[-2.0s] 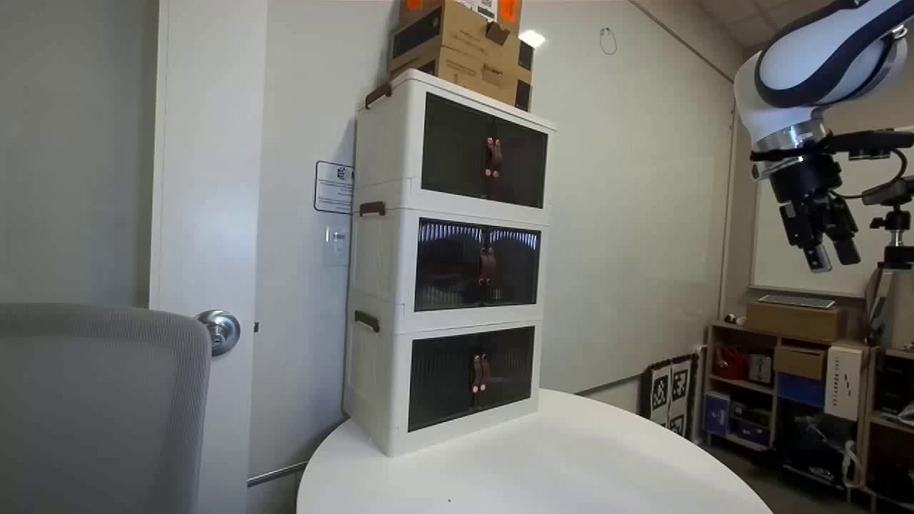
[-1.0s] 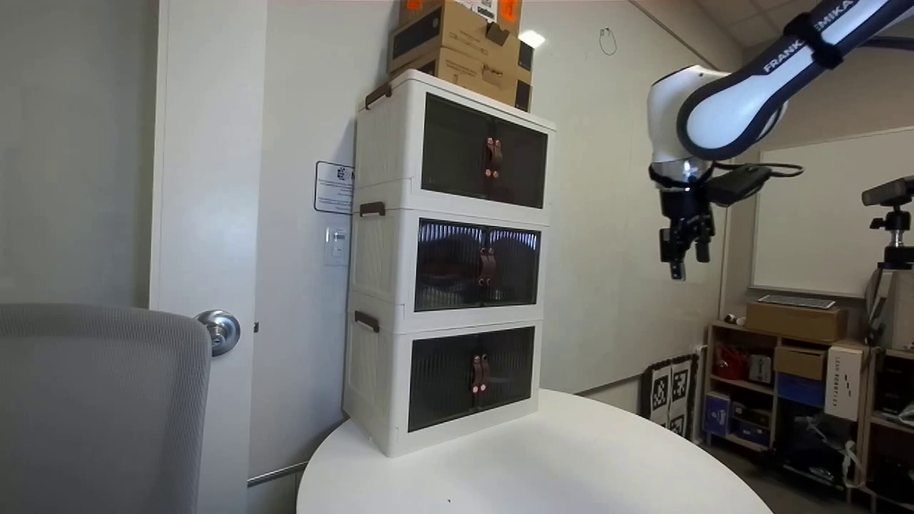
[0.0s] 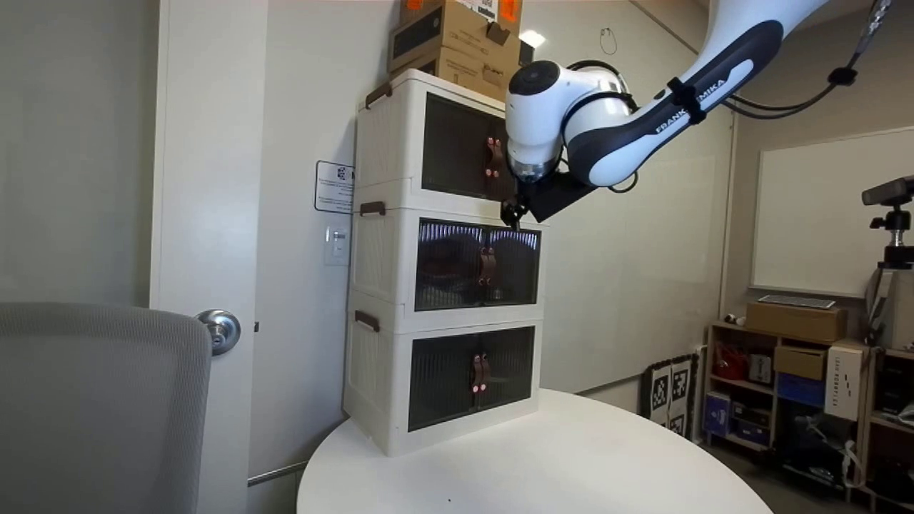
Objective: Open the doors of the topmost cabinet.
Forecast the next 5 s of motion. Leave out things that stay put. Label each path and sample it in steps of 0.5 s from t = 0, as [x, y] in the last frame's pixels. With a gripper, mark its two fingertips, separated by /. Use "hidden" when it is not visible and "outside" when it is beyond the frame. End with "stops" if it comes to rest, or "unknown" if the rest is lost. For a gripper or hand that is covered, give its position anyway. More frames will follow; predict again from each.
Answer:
gripper: [549, 208]/[516, 227] [518, 167]/[483, 179] [507, 146]/[471, 153] [521, 138]/[485, 140] [522, 149]/[487, 149] [529, 159]/[494, 160] [536, 156]/[500, 160] [543, 153]/[506, 158] [549, 147]/[509, 152] [542, 140]/[501, 139] [543, 147]/[502, 139]

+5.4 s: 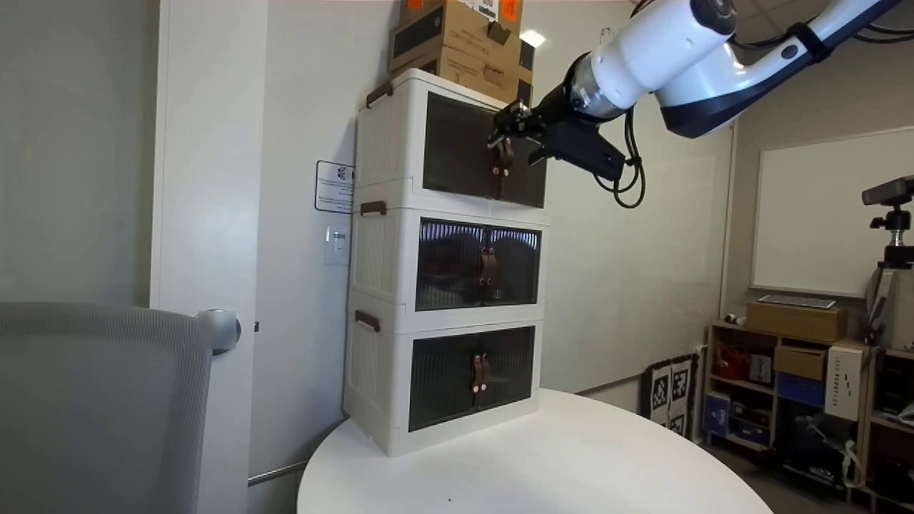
gripper: [526, 161]/[489, 144] [559, 172]/[535, 147] [610, 204]/[600, 187] [585, 236]/[581, 228] [568, 199]/[560, 192] [568, 170]/[558, 160] [553, 169]/[541, 158] stops

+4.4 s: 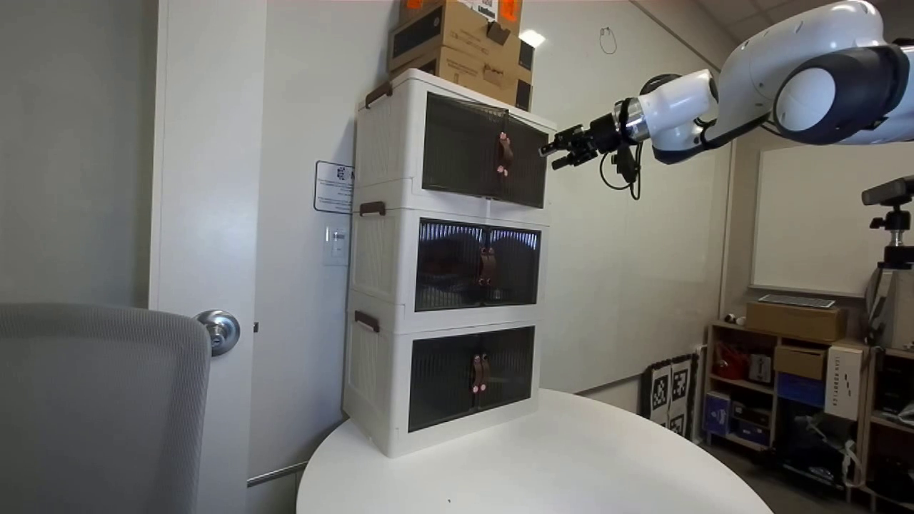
gripper: [552, 169]/[540, 158] [551, 169]/[539, 158] [524, 144]/[505, 136] [508, 125]/[487, 117] [526, 140]/[506, 133] [527, 163]/[508, 153] [514, 167]/[496, 156] [503, 145]/[490, 131] [514, 136]/[503, 118] [532, 119]/[519, 94] [557, 132]/[533, 115]

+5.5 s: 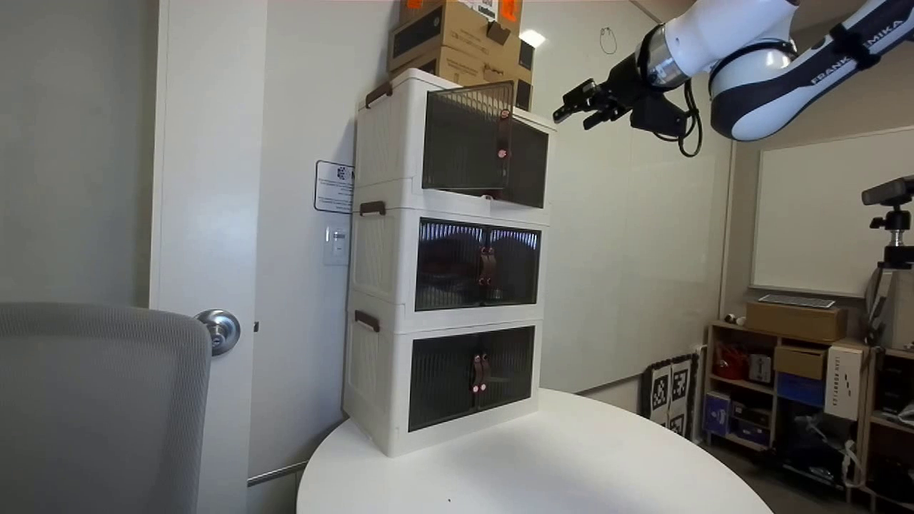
gripper: [581, 126]/[553, 121] [542, 169]/[520, 166] [532, 160]/[512, 161] [523, 147]/[503, 148] [508, 152]/[495, 146] [506, 145]/[502, 133] [522, 145]/[511, 140] [511, 172]/[499, 171] [503, 177]/[492, 176] [503, 159]/[491, 159] [501, 160]/[491, 155]

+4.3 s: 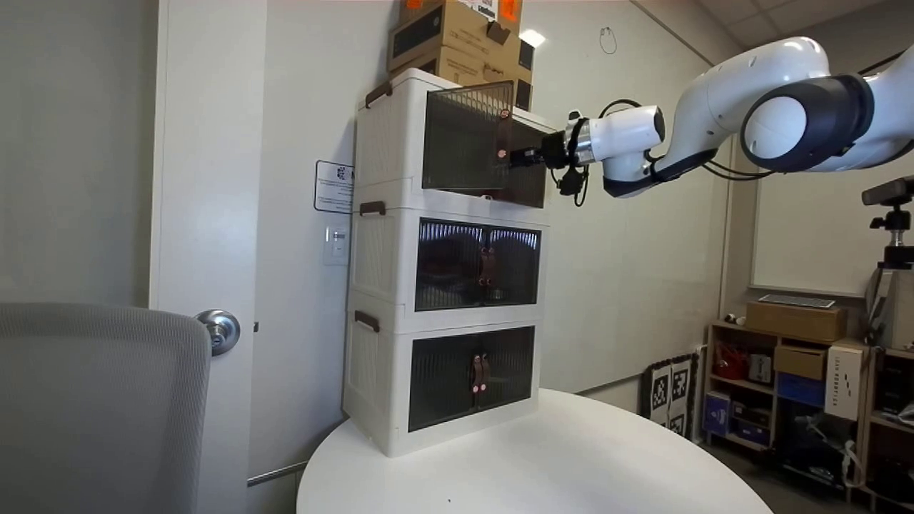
dark translucent ribbed cabinet door: [517, 164] [522, 164] [527, 163] [531, 163] stops
gripper: [503, 168]/[491, 168] [500, 159]/[489, 156] [505, 160]/[497, 152] [529, 148]/[522, 139] [562, 125]/[553, 114] [575, 118]/[554, 112] [565, 123]/[538, 123] [540, 122]/[511, 121] [527, 116]/[494, 125] [549, 91]/[515, 108] [582, 93]/[548, 111]

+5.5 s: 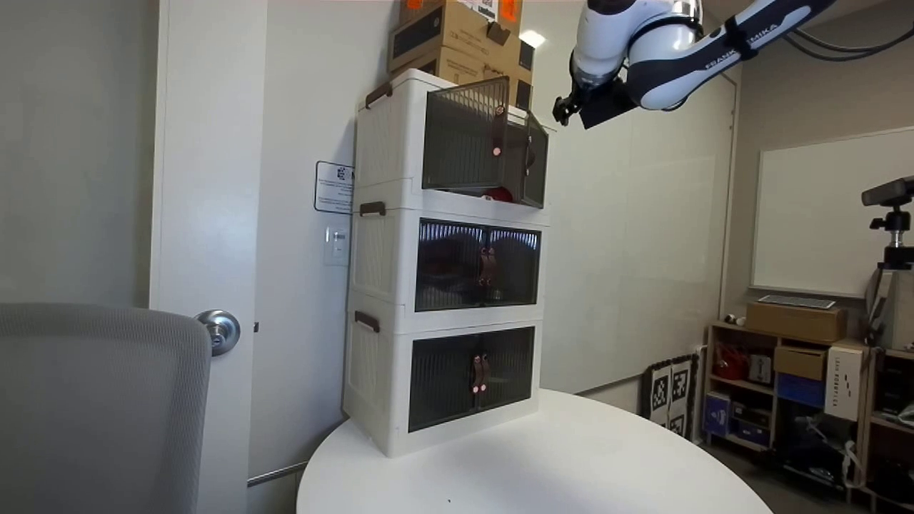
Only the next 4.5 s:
dark translucent ribbed cabinet door: [536, 163] [536, 163] [536, 163] [539, 163] [555, 164] [566, 165] [576, 167] stops
gripper: [598, 105]/[564, 121] [557, 86]/[523, 86] [504, 139]/[473, 132] [515, 146]/[485, 149] [549, 122]/[517, 132] [605, 120]/[573, 135] [607, 107]/[574, 117] [574, 64]/[543, 58] [599, 72]/[570, 64] [689, 28]/[677, 17]

